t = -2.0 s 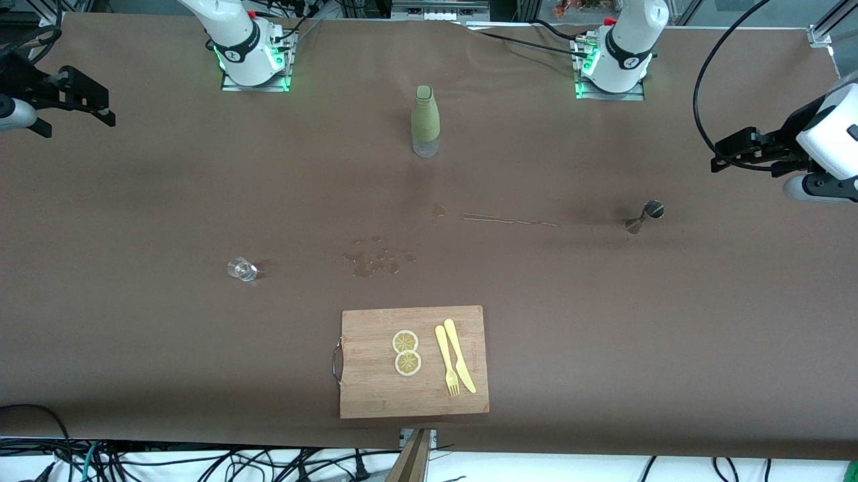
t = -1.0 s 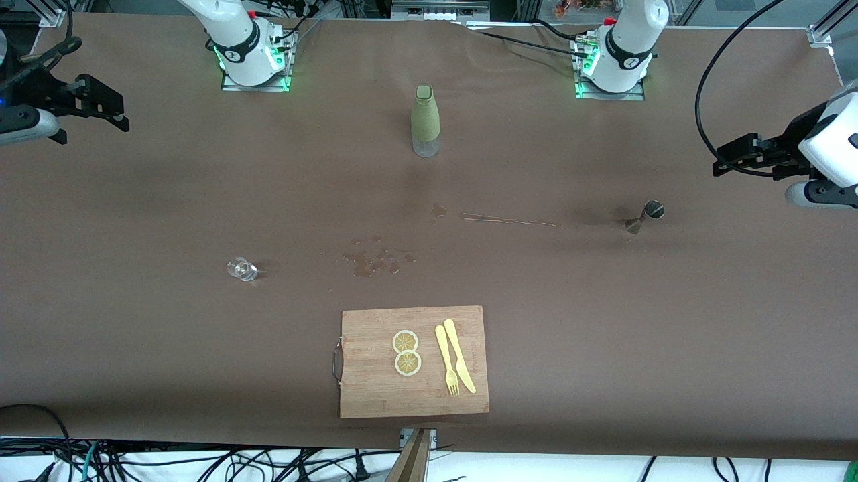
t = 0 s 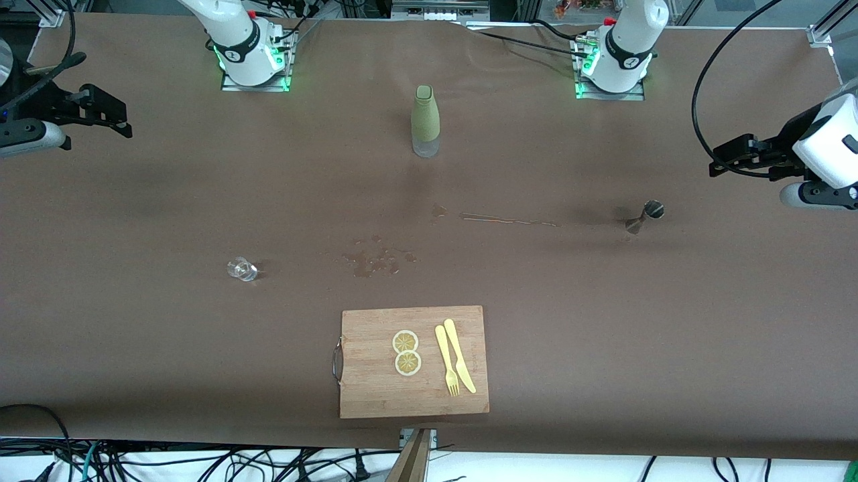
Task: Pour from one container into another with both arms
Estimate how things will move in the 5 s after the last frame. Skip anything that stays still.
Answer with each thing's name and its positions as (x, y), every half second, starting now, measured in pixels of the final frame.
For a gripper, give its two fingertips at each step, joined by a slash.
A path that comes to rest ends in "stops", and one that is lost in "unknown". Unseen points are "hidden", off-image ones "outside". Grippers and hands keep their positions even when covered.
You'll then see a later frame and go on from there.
robot's left gripper: (713, 170)/(767, 174) (714, 170)/(769, 174) (716, 170)/(771, 174) (717, 171)/(772, 174) (717, 171)/(772, 174) (717, 170)/(773, 174) (745, 169)/(799, 184) (768, 171)/(799, 204) (746, 180)/(753, 219) (715, 189)/(713, 226) (689, 203)/(692, 238)
robot's right gripper: (71, 146)/(127, 135) (72, 146)/(128, 135) (68, 145)/(125, 134) (70, 143)/(126, 132) (76, 149)/(129, 126) (86, 191)/(123, 152) (110, 232)/(133, 187) (136, 272)/(149, 229) (183, 298)/(192, 260) (220, 296)/(227, 261) (233, 291)/(238, 257)

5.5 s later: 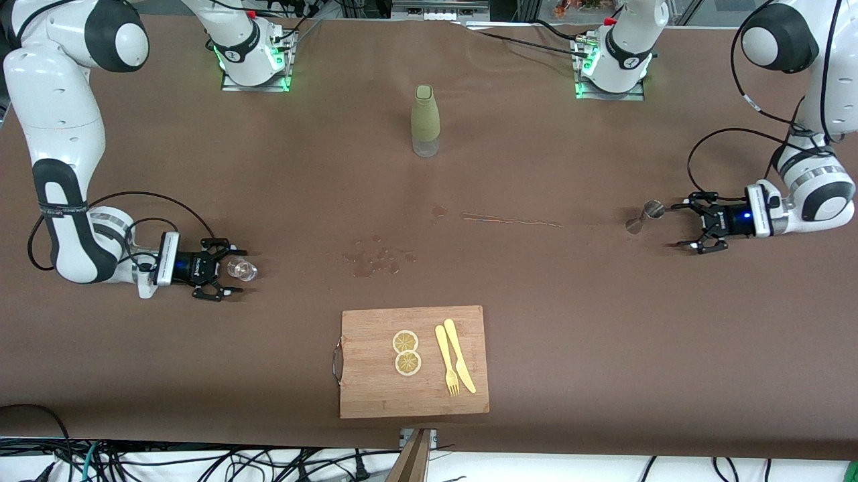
small clear glass: (243, 269) (243, 269) (243, 269) (243, 269) (246, 270) (251, 270) (255, 269) (255, 261) (251, 260) (250, 260) (260, 260)
robot's left gripper: (672, 210)/(678, 243) (655, 210)/(659, 243) (646, 209)/(649, 242) (640, 205)/(641, 238) (639, 203)/(640, 236) (637, 205)/(638, 234) (638, 204)/(639, 231) (637, 206)/(638, 228) (637, 208)/(637, 224) stops
robot's right gripper: (243, 289)/(247, 254) (257, 291)/(262, 257) (259, 290)/(264, 259) (265, 278)/(267, 267) (266, 275)/(267, 268) (268, 277)/(269, 270) (278, 278)/(279, 270) (281, 269)/(282, 261) (277, 269)/(278, 261) (277, 269)/(278, 260) (288, 268)/(289, 259)

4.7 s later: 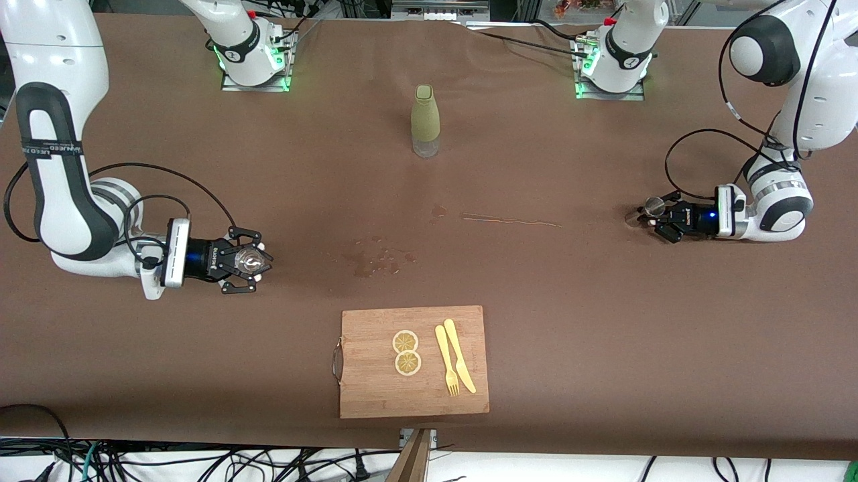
small clear glass: (251, 260) (267, 260) (278, 262) (291, 264) (307, 265) (319, 268) (340, 267) (361, 252) (369, 236) (366, 228) (366, 226)
metal jigger: (645, 214) (642, 215) (611, 226) (557, 241) (501, 252) (457, 253) (430, 247) (415, 242) (407, 239) stops
robot's left gripper: (638, 211)/(638, 219) (635, 214)/(635, 222) (609, 223)/(609, 230) (547, 243)/(546, 251) (494, 251)/(494, 259) (449, 251)/(449, 260) (424, 246)/(425, 254) (411, 241)/(412, 249) (403, 238)/(404, 246) stops
robot's right gripper: (279, 268)/(279, 260) (295, 269)/(296, 260) (306, 273)/(307, 264) (317, 274)/(318, 266) (332, 275)/(334, 266) (343, 280)/(345, 272) (363, 282)/(366, 274) (377, 266)/(380, 258) (386, 246)/(388, 239) (381, 239)/(383, 232) (382, 237)/(384, 230)

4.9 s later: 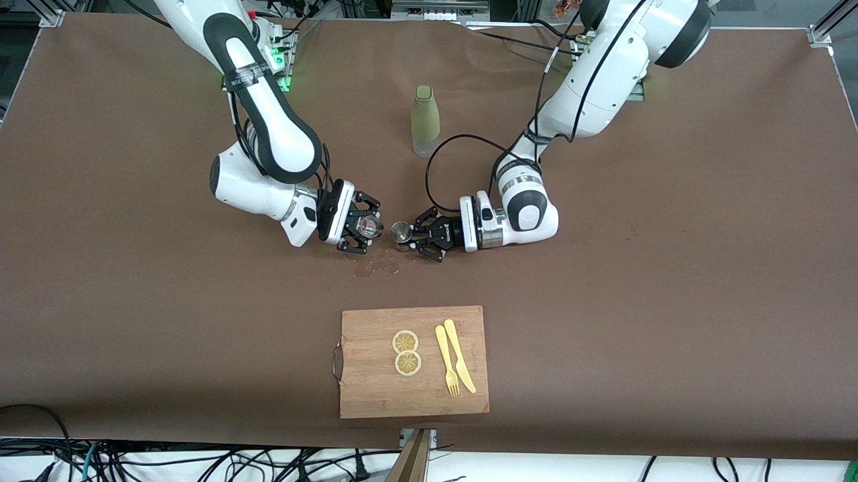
small clear glass: (367, 226) (364, 226) (364, 226) (375, 223) (384, 222) (383, 222) (348, 233) (314, 243) (277, 254) (225, 270) (203, 278)
metal jigger: (401, 237) (400, 237) (399, 237) (398, 238) (399, 240) (401, 241) (413, 245) (425, 248) (444, 249) (523, 233) (585, 224)
robot's left gripper: (398, 236)/(399, 244) (397, 236)/(398, 244) (396, 237)/(397, 244) (396, 237)/(397, 245) (397, 238)/(398, 246) (396, 239)/(397, 247) (396, 239)/(397, 247) (401, 246)/(402, 254) (440, 248)/(441, 256) (524, 233)/(524, 240) (594, 216)/(593, 224)
robot's right gripper: (383, 237)/(385, 230) (377, 238)/(379, 230) (377, 238)/(379, 231) (383, 235)/(386, 228) (389, 230)/(393, 223) (388, 229)/(391, 222) (386, 239)/(390, 232) (368, 251)/(373, 242) (294, 280)/(300, 271) (236, 295)/(241, 286) (218, 299)/(221, 289)

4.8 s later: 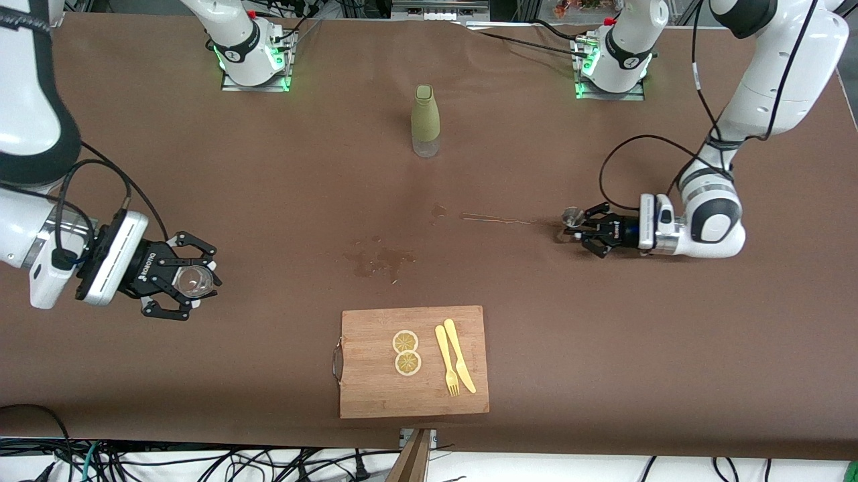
small clear glass: (196, 280) (212, 275) (228, 270) (242, 248) (250, 242) stops
metal jigger: (567, 225) (608, 222) (648, 220) stops
robot's left gripper: (565, 223)/(565, 231) (627, 217)/(626, 224) (642, 219)/(642, 227) (642, 222)/(642, 229) (640, 224)/(639, 231) (644, 221)/(644, 239) (685, 225)/(680, 259) (712, 229)/(711, 265) (706, 228)/(718, 259) (686, 216)/(717, 237) (694, 189)/(737, 211)
robot's right gripper: (223, 298)/(227, 288) (220, 303)/(222, 294) (254, 278)/(255, 271) (265, 252)/(265, 245) (271, 247)/(271, 240) (273, 247)/(274, 238) (267, 255)/(270, 233) (256, 256)/(259, 233) (228, 262)/(231, 237) (183, 274)/(185, 238) (143, 257)/(154, 214)

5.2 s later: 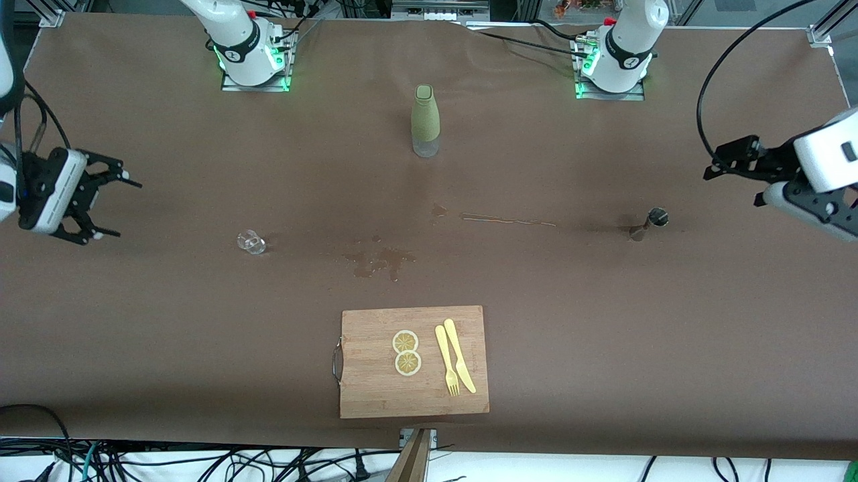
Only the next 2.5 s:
robot's left gripper: (709, 174)/(755, 198) (717, 150)/(771, 158) (715, 144)/(770, 148) (711, 149)/(766, 153) stops
robot's right gripper: (118, 233)/(138, 189) (88, 158)/(133, 126) (63, 127)/(121, 112) (51, 132)/(109, 120) (53, 131)/(110, 120) (45, 126)/(101, 116)

